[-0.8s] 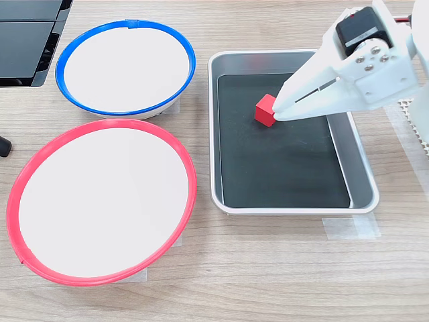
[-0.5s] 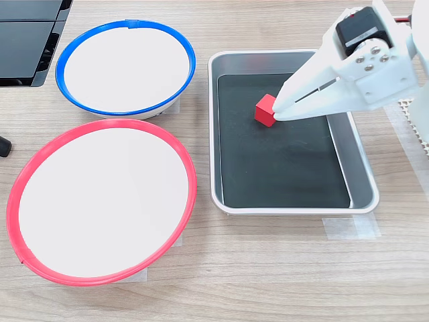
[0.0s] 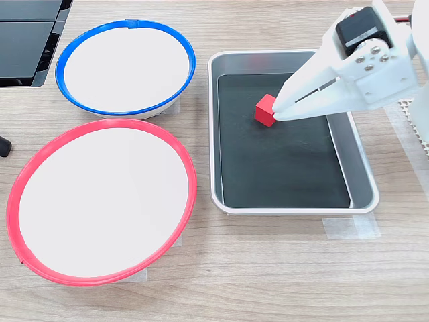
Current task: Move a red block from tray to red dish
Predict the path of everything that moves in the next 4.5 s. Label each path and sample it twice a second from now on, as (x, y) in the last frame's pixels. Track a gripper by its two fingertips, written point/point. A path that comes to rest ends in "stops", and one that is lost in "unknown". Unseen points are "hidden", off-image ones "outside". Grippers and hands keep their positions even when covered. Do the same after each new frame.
red block: (269, 110) (269, 110) (269, 110) (269, 110) (231, 129) (185, 153) (138, 177) (97, 196) (89, 207) (88, 209)
white robot gripper: (273, 110)/(275, 117) (273, 110)/(275, 117) (289, 81)/(298, 91) (266, 76)/(297, 89) (220, 107)/(254, 116) (170, 145)/(203, 149) (121, 182)/(152, 181) (76, 165)/(125, 176) (179, 82)/(191, 93) (255, 96)/(256, 104)

